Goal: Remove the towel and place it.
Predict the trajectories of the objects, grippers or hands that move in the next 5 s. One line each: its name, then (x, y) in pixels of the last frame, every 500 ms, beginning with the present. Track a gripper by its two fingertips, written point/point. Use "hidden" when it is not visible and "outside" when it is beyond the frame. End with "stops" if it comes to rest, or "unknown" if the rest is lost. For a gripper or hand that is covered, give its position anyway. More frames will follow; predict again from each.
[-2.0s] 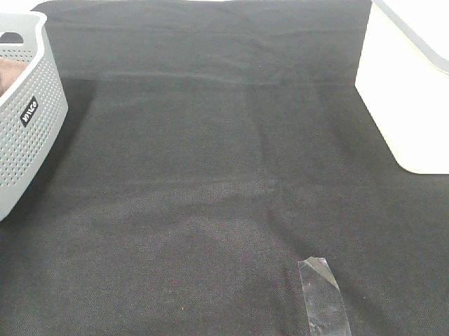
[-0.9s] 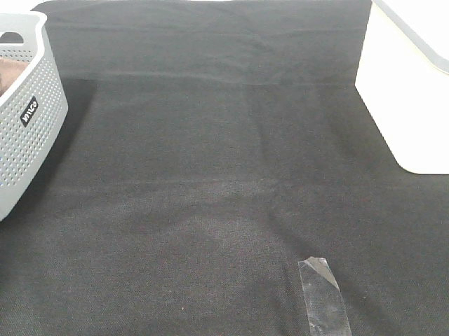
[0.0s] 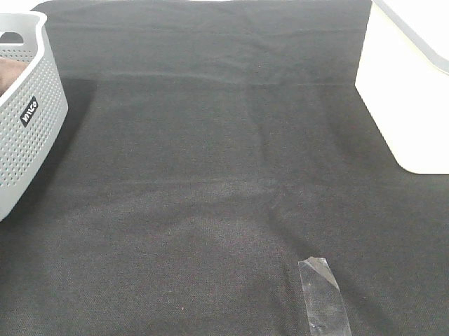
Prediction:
brown towel: (9, 73) (10, 61) (10, 51) (39, 43) (123, 56) (140, 62) (140, 63) (140, 62) (142, 69) (146, 68) (184, 53)
right gripper: outside outside outside outside (359, 102)/(400, 52) (277, 87)/(293, 51) (198, 104)/(213, 70) (175, 107)/(183, 91) (186, 111)/(189, 105) (198, 95)/(200, 90) (272, 46)/(274, 42)

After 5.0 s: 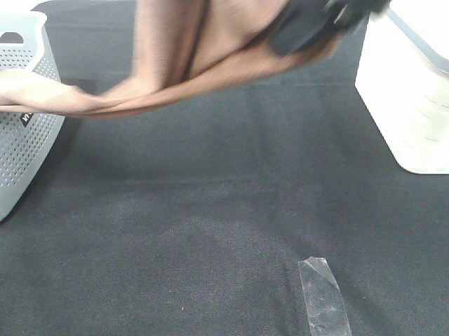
brown towel: (184, 53) (261, 85) (249, 73) (239, 58) (229, 55) (219, 52) (222, 48) (230, 47) (225, 55) (224, 56) (221, 55)

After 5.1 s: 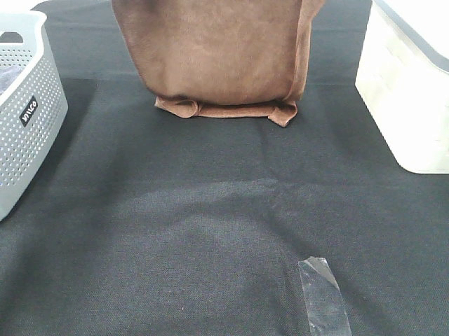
brown towel: (220, 55) (222, 55) (226, 64) (222, 91) (223, 165) (214, 206) (212, 223) (213, 235) (213, 245) (215, 244) (217, 242)
left gripper: outside outside outside (33, 51)/(37, 44) (11, 183)/(14, 176) (11, 283)/(13, 276) outside outside outside outside outside
right gripper: outside outside outside (397, 50)/(401, 59) (422, 161)/(426, 170) (427, 228)/(431, 235) outside outside outside outside outside

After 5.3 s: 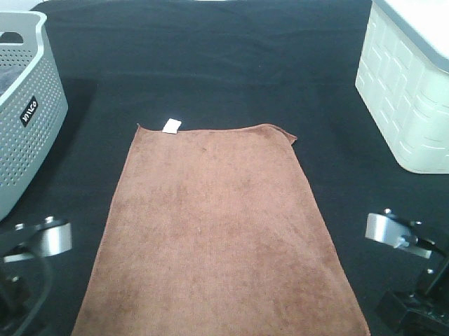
left gripper: outside outside outside outside (86, 195)/(149, 195) (94, 170)/(149, 168) (102, 146)/(149, 142) (110, 141)/(154, 139) (123, 141)/(165, 137) (140, 144)/(179, 140) (149, 145)/(179, 143)
right gripper: outside outside outside outside (351, 141)/(396, 150) (326, 131)/(368, 140) (300, 120)/(340, 129) (295, 133)/(335, 143) (281, 129)/(318, 137) (273, 132)/(304, 136) (284, 139)/(299, 139)

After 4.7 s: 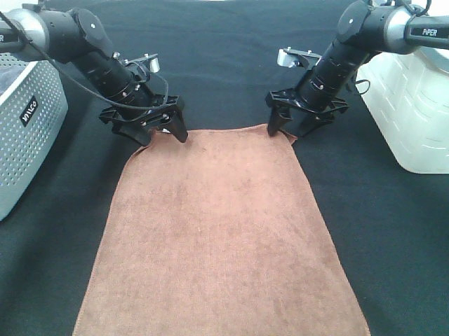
brown towel: (217, 242) (218, 242) (218, 242) (218, 241) (223, 237) (225, 235) (222, 237) (220, 240) stops
left gripper: (146, 145)/(184, 141) (151, 146)/(176, 144) (159, 146)/(166, 144) (157, 142)/(162, 140) (157, 127)/(162, 124) (156, 100)/(161, 98) (142, 119)/(153, 118) (117, 124)/(153, 125) (99, 130)/(141, 135) (95, 127)/(137, 133) (90, 116)/(133, 122)
right gripper: (272, 135)/(301, 136) (287, 140)/(299, 140) (293, 142)/(298, 142) (297, 131)/(301, 131) (305, 111)/(309, 112) (305, 102)/(310, 102) (307, 105)/(312, 106) (307, 108)/(317, 107) (300, 111)/(335, 107) (300, 93)/(333, 95) (311, 79)/(347, 81)

